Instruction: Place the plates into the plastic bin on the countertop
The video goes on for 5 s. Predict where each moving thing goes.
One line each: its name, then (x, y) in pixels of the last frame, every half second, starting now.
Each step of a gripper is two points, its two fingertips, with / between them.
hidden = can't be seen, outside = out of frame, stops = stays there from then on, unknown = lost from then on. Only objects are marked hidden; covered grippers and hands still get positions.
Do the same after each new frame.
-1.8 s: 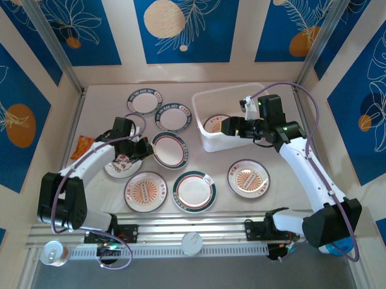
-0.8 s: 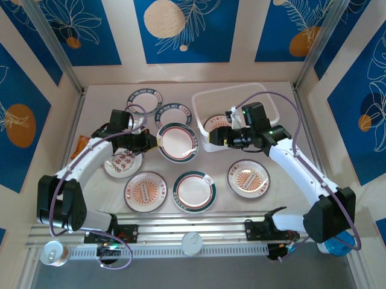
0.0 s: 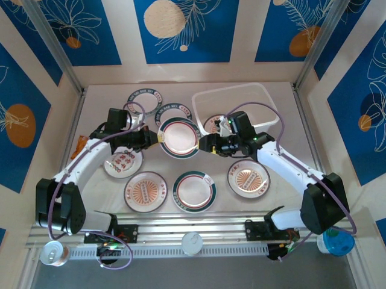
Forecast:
plate with green and red rim: (179, 138) (179, 137) (178, 138) (177, 138) (173, 139) (179, 124) (205, 96) (232, 90) (221, 107) (218, 116) (217, 123)
robot's left gripper: (160, 141)/(160, 141) (160, 140)/(160, 140) (159, 141)/(159, 141) (158, 142)/(158, 142) (152, 149)/(154, 147) (140, 131)/(153, 124) (142, 125)/(155, 117) (150, 121)/(161, 112) (158, 118)/(168, 111) (157, 120)/(168, 113) (157, 122)/(168, 115)
robot's right gripper: (198, 146)/(208, 149) (197, 146)/(205, 150) (191, 144)/(199, 147) (192, 145)/(196, 147) (190, 143)/(191, 144) (194, 127)/(195, 127) (222, 100)/(222, 100) (250, 94)/(250, 95) (237, 107)/(238, 108) (232, 116)/(233, 116) (229, 121)/(234, 122)

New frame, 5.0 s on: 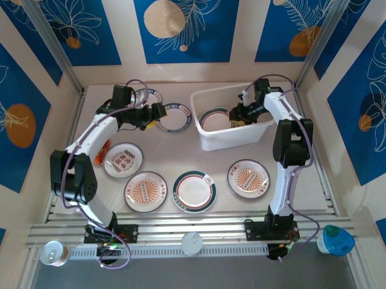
plate with green and red rim: (217, 123) (220, 127) (223, 130) stops
plate with lettered green rim: (173, 117) (173, 117) (173, 117) (173, 117) (173, 117) (173, 117) (174, 117) (177, 116) (176, 110) (173, 102) (180, 103)
robot's left gripper: (157, 122)/(168, 115) (153, 127)/(165, 119) (148, 136)/(162, 128) (150, 138)/(163, 130) (154, 140)/(166, 129) (160, 133)/(171, 123) (162, 130)/(170, 122) (166, 129)/(167, 128) (166, 124)/(166, 124) (158, 110)/(158, 110) (159, 112)/(159, 112)
robot's right gripper: (229, 121)/(234, 122) (231, 113)/(246, 116) (236, 121)/(251, 125) (236, 122)/(251, 127) (237, 108)/(251, 113) (238, 107)/(252, 111) (240, 106)/(254, 110) (240, 108)/(254, 112) (243, 111)/(257, 115) (241, 114)/(255, 118) (222, 118)/(234, 120)

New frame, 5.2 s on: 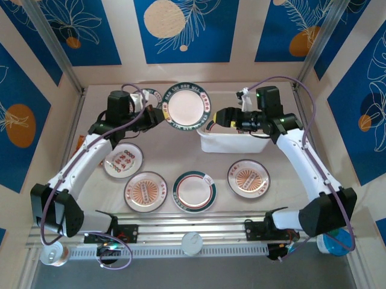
plate with lettered green rim: (186, 107) (194, 110) (197, 112) (202, 110) (213, 104) (225, 100) (228, 104) (224, 114) (222, 123) (223, 127) (224, 130)
robot's left gripper: (167, 116)/(167, 116) (175, 120)/(175, 120) (178, 122)/(178, 122) (179, 120)/(182, 118) (164, 106)/(176, 98) (147, 114)/(160, 105) (146, 121)/(158, 113) (147, 123)/(158, 115) (147, 126)/(158, 118) (146, 132)/(158, 124) (142, 131)/(156, 122)
robot's right gripper: (215, 118)/(226, 121) (213, 113)/(223, 116) (216, 114)/(218, 114) (219, 111)/(219, 111) (231, 106)/(232, 106) (244, 102)/(244, 102) (246, 104)/(246, 104) (240, 113)/(241, 113) (237, 123)/(237, 124) (233, 122)/(243, 126) (236, 111)/(251, 116)

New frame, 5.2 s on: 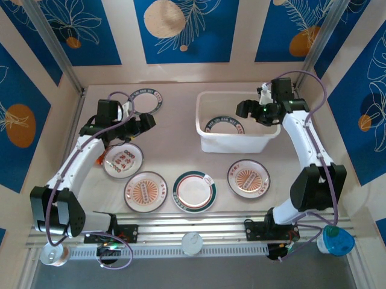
plate with lettered green rim: (145, 102) (145, 102) (145, 102) (145, 102) (145, 101) (149, 101) (152, 108) (154, 108) (159, 106) (169, 109) (179, 112)
robot's left gripper: (140, 132)/(154, 123) (142, 132)/(155, 122) (135, 119)/(146, 109) (132, 116)/(141, 106) (134, 113)/(141, 105) (137, 109)/(138, 108) (139, 115)/(139, 115) (138, 114)/(138, 114) (138, 112)/(138, 112) (150, 115)/(150, 115) (158, 116)/(158, 116)
robot's right gripper: (238, 112)/(254, 118) (239, 114)/(253, 119) (236, 109)/(250, 114) (235, 104)/(248, 108) (228, 107)/(241, 111) (224, 109)/(236, 112) (222, 111)/(231, 113) (225, 116)/(234, 118) (211, 118)/(221, 120) (202, 111)/(211, 114) (200, 111)/(206, 115)

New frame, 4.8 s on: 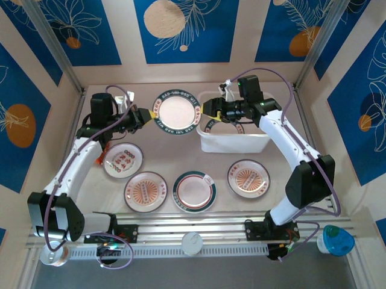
plate with lettered green rim: (177, 112) (182, 113) (198, 107) (214, 100) (223, 107) (224, 117) (223, 124) (225, 129) (230, 131) stops
robot's left gripper: (155, 116)/(155, 116) (160, 116)/(160, 116) (159, 117)/(162, 115) (153, 114)/(163, 106) (147, 125)/(157, 116) (146, 128)/(157, 119) (146, 131)/(157, 122) (149, 143)/(161, 138) (165, 162)/(176, 161) (174, 176)/(184, 177) (176, 179)/(186, 181)
robot's right gripper: (201, 111)/(209, 115) (200, 112)/(203, 114) (201, 112)/(202, 112) (233, 103)/(233, 103) (243, 113)/(243, 113) (242, 119)/(242, 119) (239, 125)/(240, 126) (237, 124)/(245, 129) (243, 115)/(258, 122) (244, 125)/(261, 131) (243, 127)/(259, 133)

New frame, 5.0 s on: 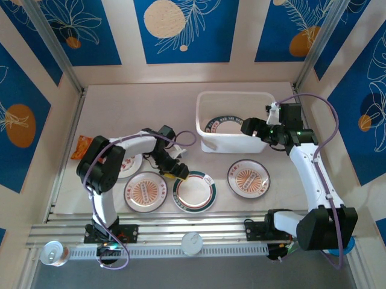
plate with green and red rim: (194, 191) (194, 191) (196, 190) (195, 183) (192, 172) (194, 173) (194, 173) (194, 172) (184, 161) (167, 143) (165, 125)
robot's left gripper: (176, 179)/(186, 181) (178, 179)/(185, 180) (181, 179)/(181, 179) (180, 177)/(180, 177) (175, 165)/(175, 165) (176, 166)/(178, 166) (176, 168)/(179, 168) (179, 167)/(179, 167) (168, 157)/(168, 157) (148, 142)/(148, 142) (147, 124)/(147, 124)
robot's right gripper: (243, 127)/(259, 133) (242, 132)/(258, 138) (243, 134)/(259, 140) (243, 135)/(259, 141) (243, 133)/(258, 139) (242, 132)/(258, 138) (241, 131)/(257, 137) (242, 130)/(258, 136) (241, 128)/(257, 134) (240, 127)/(255, 132) (226, 118)/(239, 121)

